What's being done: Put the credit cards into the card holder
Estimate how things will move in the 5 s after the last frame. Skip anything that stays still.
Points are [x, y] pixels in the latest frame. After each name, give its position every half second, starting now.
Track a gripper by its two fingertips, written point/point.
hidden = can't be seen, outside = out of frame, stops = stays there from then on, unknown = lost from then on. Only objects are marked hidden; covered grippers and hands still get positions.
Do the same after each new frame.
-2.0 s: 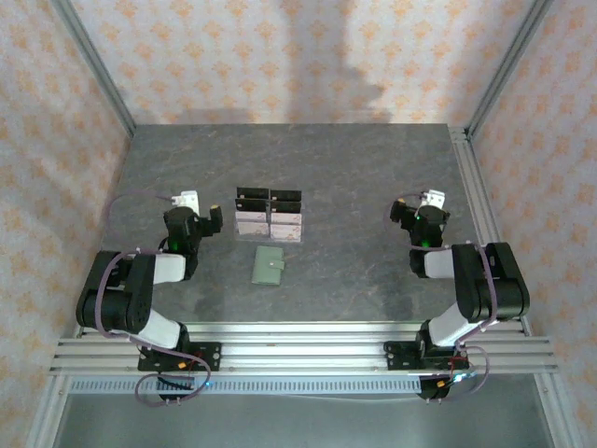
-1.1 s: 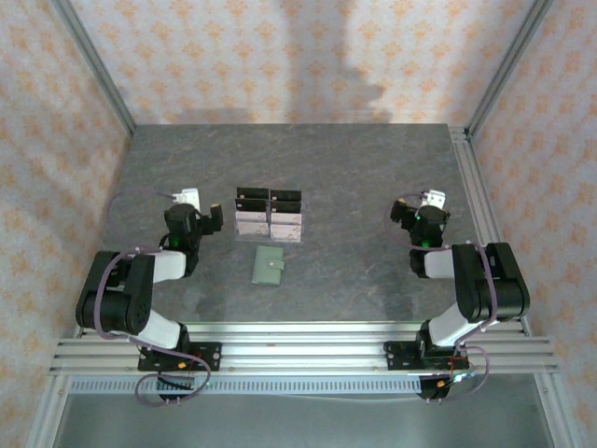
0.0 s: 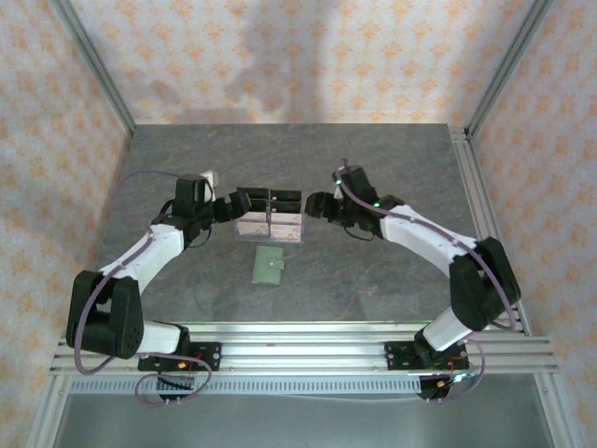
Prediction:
clear acrylic card rack: [269, 216] [269, 216] [273, 213] [291, 209] [318, 204] [340, 201] stops
pink credit card: [252, 229] [252, 229] [257, 226] [274, 222] [301, 217] [323, 214] stops
robot's left gripper: [217, 209]/[244, 200] [227, 213]/[253, 205] [237, 213]/[263, 206] [255, 210]/[282, 206] [291, 201]/[319, 199] [308, 200]/[336, 200] [306, 198]/[335, 198] [257, 184]/[288, 179] [188, 213]/[219, 197] [169, 229]/[197, 207] [171, 233]/[199, 210]
robot's right gripper: [310, 207]/[329, 212] [293, 209]/[310, 214] [290, 205]/[306, 211] [307, 195]/[323, 202] [343, 195]/[358, 204] [358, 191]/[376, 204] [361, 183]/[386, 200] [355, 192]/[382, 206] [282, 246]/[301, 246] [265, 257]/[282, 253] [264, 260]/[280, 256]

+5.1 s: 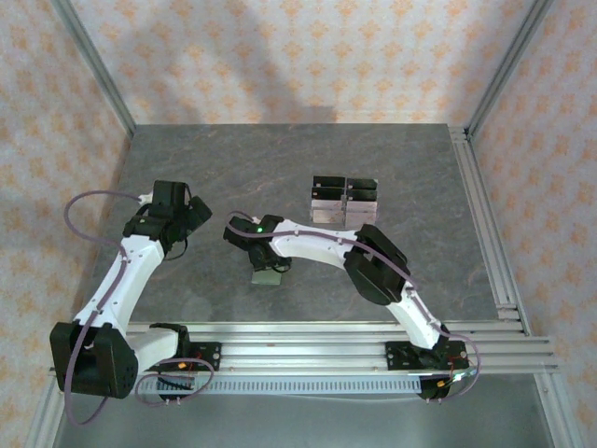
green card holder wallet: [268, 265] [271, 266] [282, 262] [289, 258] [291, 254] [289, 251] [288, 250] [288, 248] stops
robot's left gripper: [171, 233]/[199, 211] [172, 233]/[200, 211] [178, 234]/[206, 212] [223, 244]/[248, 227] [253, 243]/[275, 226] [266, 239]/[282, 224] [275, 238]/[279, 234] [274, 231]/[274, 231] stops
robot's right gripper: [265, 262]/[281, 258] [273, 263]/[279, 261] [281, 258]/[281, 258] [295, 248]/[295, 248] [292, 243]/[292, 243] [291, 240]/[291, 240] [290, 240]/[290, 240] [310, 238]/[310, 238] [300, 236]/[316, 238] [283, 239]/[296, 239] [293, 241]/[293, 241]

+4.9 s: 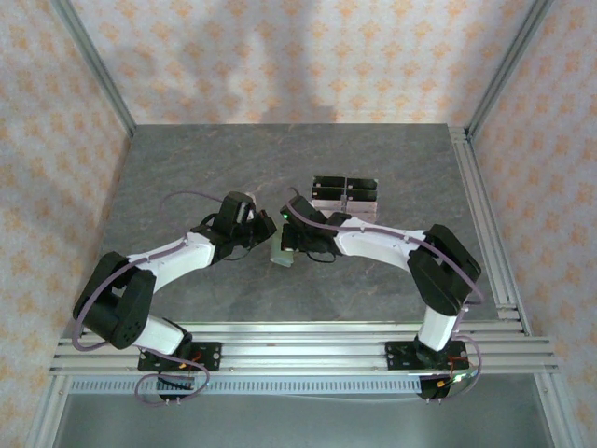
green card holder wallet: [284, 246] [287, 248] [290, 250] [293, 252] [293, 252] [293, 252] [291, 257] [292, 261] [281, 264] stops
robot's left gripper: [274, 226]/[274, 226] [272, 228]/[275, 226] [254, 243]/[276, 233] [266, 241]/[290, 235] [271, 239]/[296, 235] [274, 239]/[299, 234] [264, 241]/[289, 237] [249, 246]/[276, 242] [233, 261]/[260, 256] [228, 263]/[256, 259] [227, 240]/[261, 233]
robot's right gripper: [290, 240]/[290, 240] [310, 241]/[310, 241] [310, 244]/[310, 244] [308, 238]/[308, 238] [308, 238]/[308, 238] [308, 238]/[308, 238] [309, 237]/[309, 237] [319, 251]/[320, 251] [325, 263]/[330, 264] [323, 261]/[337, 264] [305, 236]/[320, 240]

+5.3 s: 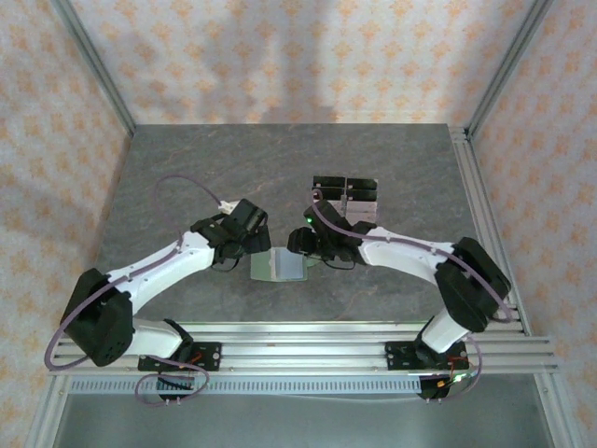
robot's left gripper: [227, 243]/[260, 238] [222, 259]/[251, 256] [223, 259]/[251, 256] [224, 262]/[251, 259] [223, 258]/[251, 254] [209, 254]/[238, 246] [199, 256]/[229, 245] [216, 261]/[246, 254] [220, 262]/[250, 255] [220, 266]/[249, 260] [220, 267]/[249, 261]
robot's right gripper: [292, 244]/[307, 248] [284, 250]/[299, 254] [286, 254]/[301, 257] [279, 253]/[293, 257] [272, 251]/[286, 256] [262, 248]/[276, 253] [247, 248]/[262, 252] [278, 242]/[294, 244] [282, 252]/[298, 253] [278, 255]/[294, 256] [266, 254]/[281, 257]

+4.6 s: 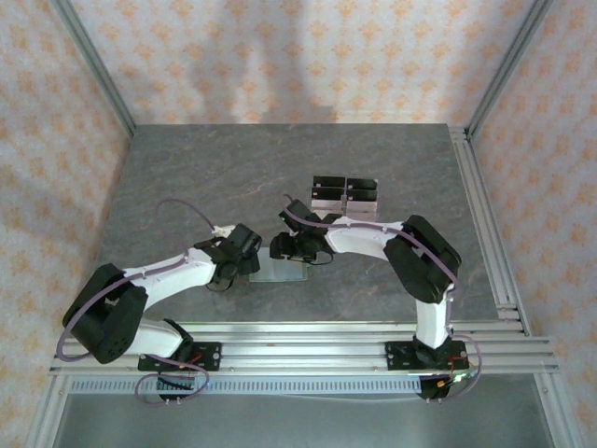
robot's left gripper: [220, 266]/[249, 260] [220, 265]/[249, 258] [225, 271]/[253, 266] [239, 275]/[266, 272] [244, 272]/[271, 270] [242, 272]/[269, 270] [242, 272]/[269, 270] [228, 263]/[256, 258] [217, 270]/[249, 262] [227, 252]/[260, 245] [231, 247]/[264, 240]
robot's right gripper: [275, 255]/[291, 256] [265, 253]/[280, 257] [262, 251]/[277, 255] [261, 251]/[276, 255] [262, 252]/[276, 256] [262, 250]/[277, 255] [272, 248]/[286, 254] [250, 251]/[265, 257] [251, 252]/[266, 257] [290, 210]/[308, 214] [325, 198]/[344, 195]

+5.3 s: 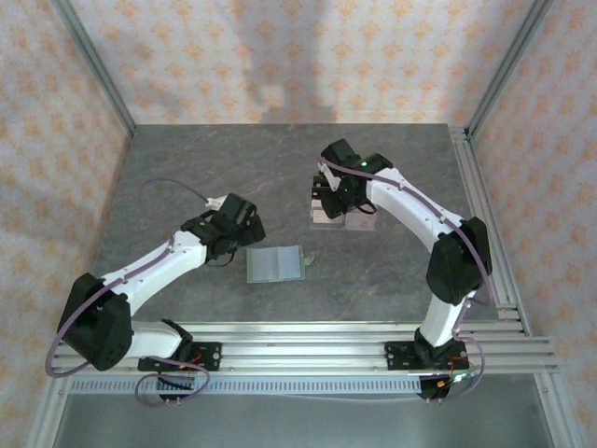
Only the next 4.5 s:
pink credit card: [327, 217] [327, 217] [327, 217] [327, 216] [326, 215] [324, 210] [320, 202] [310, 205] [298, 224] [285, 243]
robot's left gripper: [222, 239]/[255, 228] [219, 239]/[251, 228] [219, 240]/[250, 229] [220, 241]/[252, 231] [220, 242]/[251, 231] [221, 242]/[252, 232] [222, 241]/[253, 230] [219, 237]/[252, 229] [225, 253]/[258, 252] [218, 265]/[252, 264]
robot's right gripper: [332, 210]/[348, 202] [321, 215]/[331, 206] [322, 216]/[330, 206] [323, 215]/[330, 206] [325, 213]/[327, 211] [324, 208]/[324, 208] [319, 196]/[319, 196] [305, 195]/[305, 195] [301, 239]/[301, 239] [290, 243]/[291, 243]

